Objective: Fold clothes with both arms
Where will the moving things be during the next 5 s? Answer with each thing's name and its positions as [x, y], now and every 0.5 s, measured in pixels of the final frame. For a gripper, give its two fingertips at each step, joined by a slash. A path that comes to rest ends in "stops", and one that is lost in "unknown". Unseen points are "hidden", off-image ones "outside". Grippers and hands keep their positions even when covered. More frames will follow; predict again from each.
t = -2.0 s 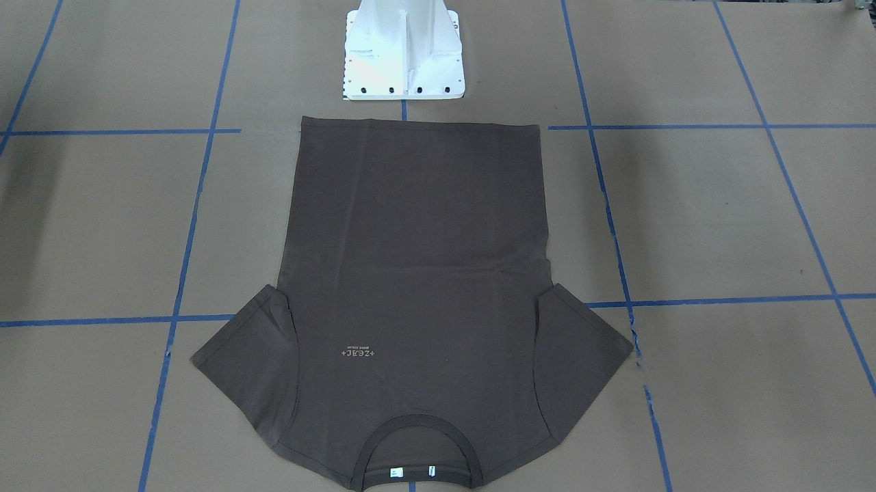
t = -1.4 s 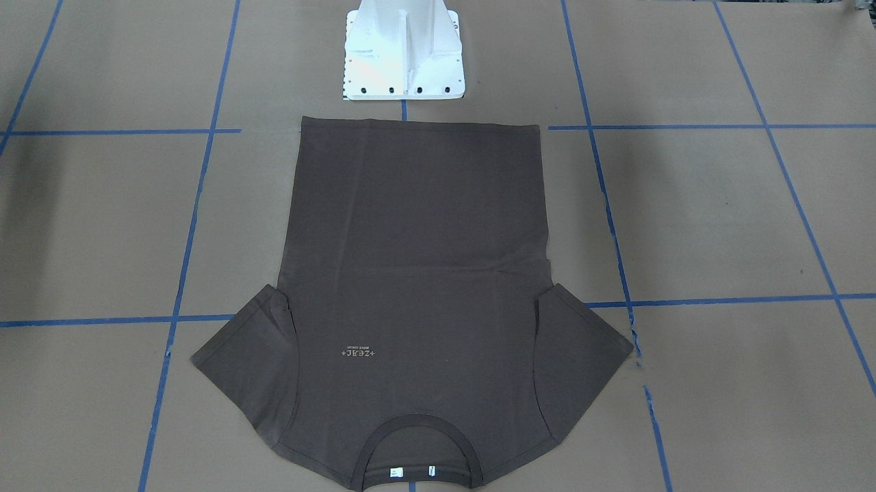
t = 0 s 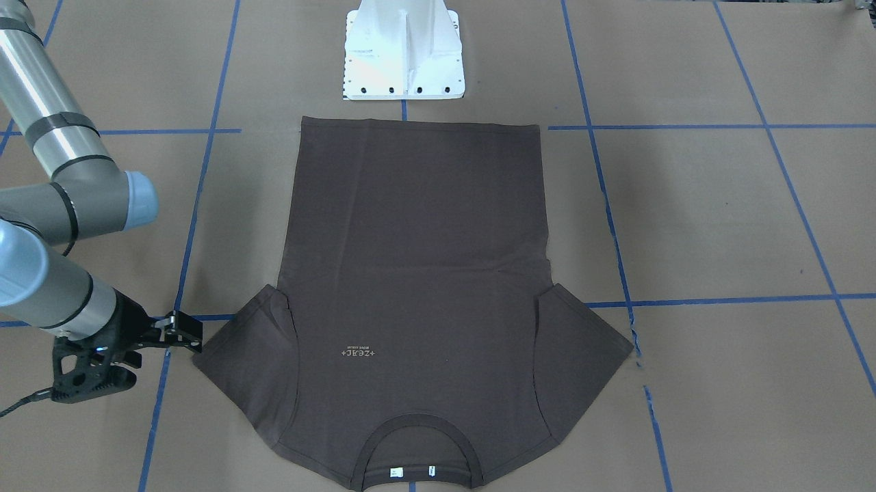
robot's right gripper: [197, 346]/[142, 361] [221, 351]/[168, 363] [230, 345]/[179, 357] [229, 346]/[179, 357] [225, 350]/[185, 358] [216, 359]/[208, 361] [240, 362]/[238, 363] [312, 368]/[311, 368] [350, 370]/[348, 371] [364, 364]/[351, 369] [384, 331]/[332, 340]

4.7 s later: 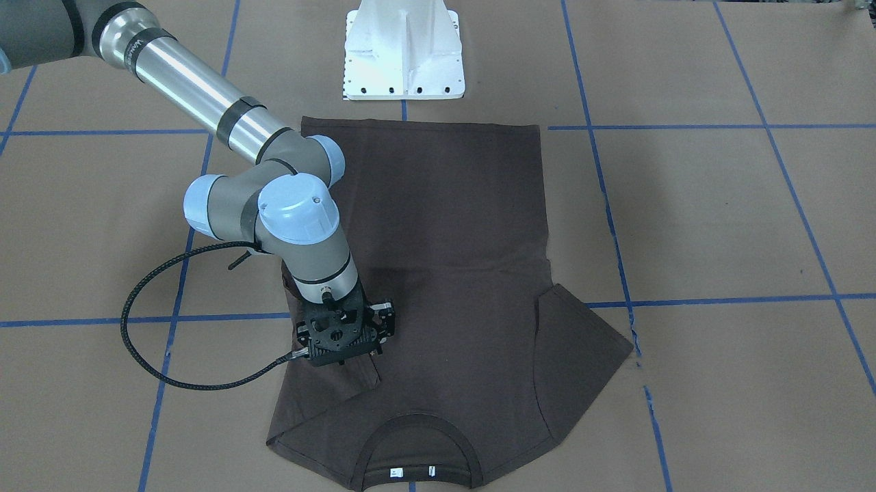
robot's left gripper: outside outside/[846, 283] [757, 326]/[702, 324] [674, 346]/[627, 350] [649, 349]/[603, 355] [648, 351]/[605, 357] [647, 352]/[607, 357] [641, 348]/[602, 352] [638, 349]/[607, 353] [623, 351]/[611, 353] [609, 350]/[608, 350]
robot's right gripper: [378, 350]/[344, 360] [355, 315]/[301, 319] [292, 294]/[236, 295] [281, 290]/[225, 290] stops

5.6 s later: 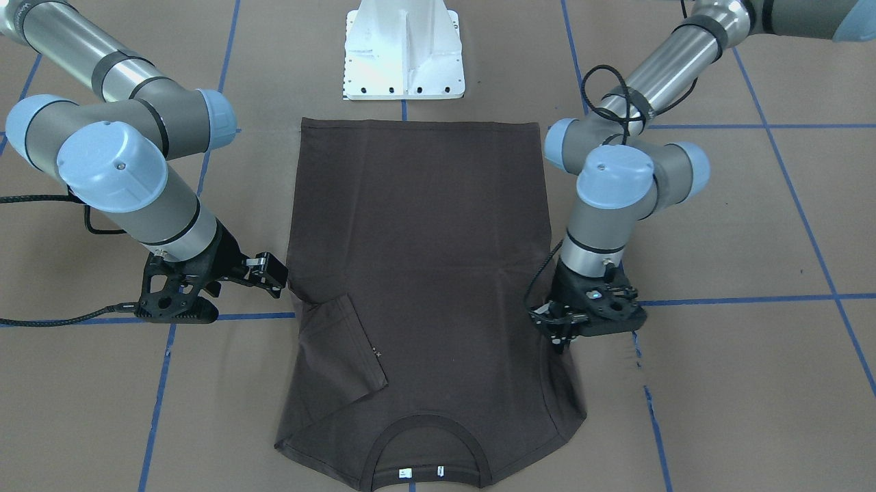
robot's left gripper: [557, 349]/[555, 350] [488, 340]/[486, 340] [498, 325]/[458, 328] [540, 254]/[490, 251] [574, 202]/[523, 197] stops
robot's right gripper: [277, 293]/[222, 292] [276, 293]/[220, 292] [277, 289]/[221, 289] [289, 215]/[239, 215] [316, 139]/[273, 135] [326, 115]/[286, 111] [325, 124]/[285, 119] [324, 134]/[284, 128] [325, 130]/[286, 124] [315, 129]/[301, 127] [310, 127]/[309, 127]

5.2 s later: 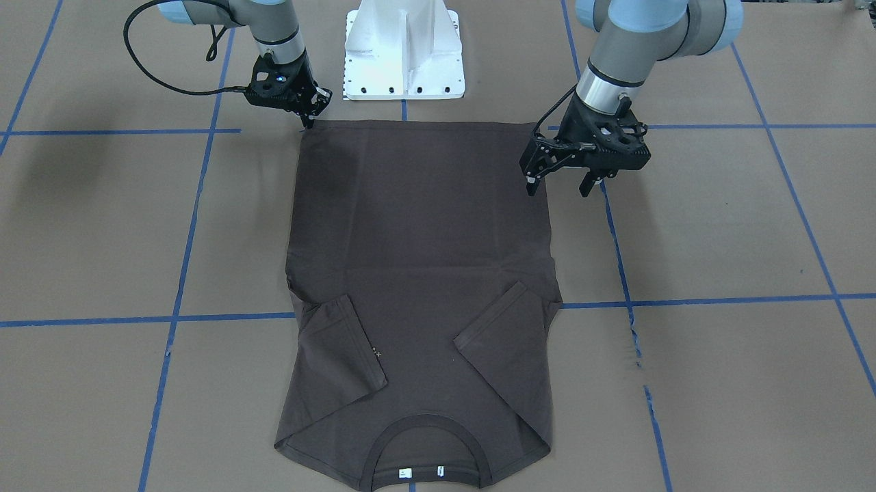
dark brown T-shirt: [420, 301] [420, 301] [420, 301] [420, 301] [420, 301] [420, 301] [420, 283] [420, 253] [421, 242] [424, 260] [427, 278]
robot's left gripper: [579, 194]/[530, 192] [558, 137]/[519, 144] [546, 118]/[511, 129] [554, 122]/[520, 136] [550, 122]/[519, 135] [537, 130]/[529, 133] [528, 126]/[528, 126] [523, 89]/[522, 89] [511, 42]/[510, 42] [525, 66]/[524, 66] [549, 153]/[548, 153]
robot's right gripper: [310, 126]/[309, 126] [314, 119]/[313, 119] [314, 120]/[313, 120] [317, 120]/[316, 120] [316, 122]/[315, 122] [315, 123]/[314, 123] [313, 124]/[312, 124] [295, 99]/[293, 99] [278, 59]/[277, 59] [281, 103]/[280, 103] [283, 210]/[281, 210]

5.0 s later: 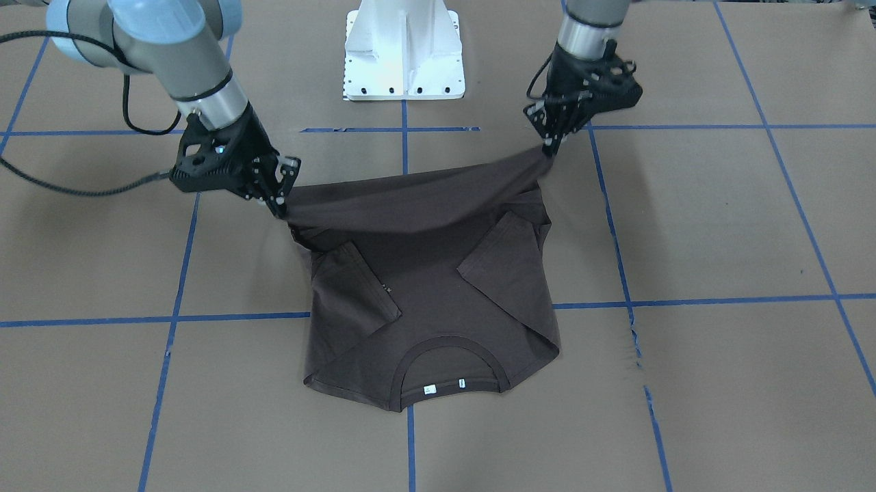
dark brown T-shirt: [427, 279] [426, 289] [427, 295] [428, 301] [430, 303] [433, 303] [433, 303] [433, 303] [421, 294] [392, 270] [363, 246]
robot's left gripper: [550, 157]/[548, 157] [580, 248]/[578, 249] [601, 306]/[600, 306] [603, 320]/[602, 321] [597, 324]/[596, 324] [602, 322]/[587, 327] [613, 309]/[564, 322] [606, 296]/[555, 308] [605, 288]/[554, 299] [604, 286]/[552, 297] [601, 283]/[549, 293]
robot's right gripper: [283, 213]/[281, 213] [282, 307]/[280, 307] [287, 350]/[285, 350] [295, 367]/[293, 367] [295, 369]/[294, 369] [301, 368]/[286, 368] [302, 324]/[253, 325] [308, 252]/[263, 255] [313, 246]/[277, 248] [298, 244]/[297, 244] [270, 203]/[269, 203]

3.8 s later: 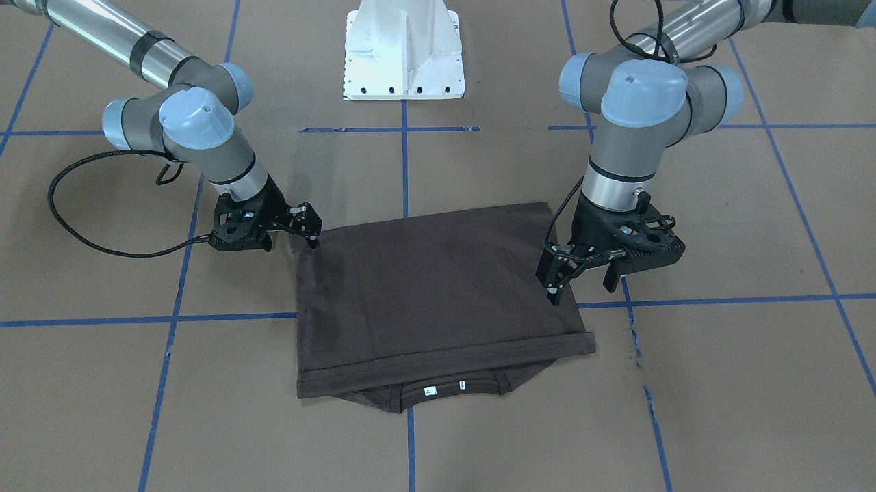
dark brown T-shirt: [433, 303] [404, 280] [375, 256] [346, 232] [326, 207] [319, 198] [319, 198] [319, 198] [319, 199] [319, 200] [338, 210]
robot's left gripper: [605, 290]/[554, 301] [604, 287]/[553, 297] [603, 286]/[551, 296] [595, 274]/[542, 283] [551, 239]/[502, 246] [490, 162]/[453, 175] [470, 143]/[439, 159] [467, 155]/[438, 170] [460, 161]/[442, 171] [450, 165]/[450, 165] [469, 186]/[468, 186]
robot's right gripper: [314, 245]/[272, 248] [303, 246]/[292, 247] [287, 230]/[286, 230] [242, 142]/[241, 142] [233, 84]/[220, 87] [252, 102]/[210, 114] [258, 123]/[215, 137] stops

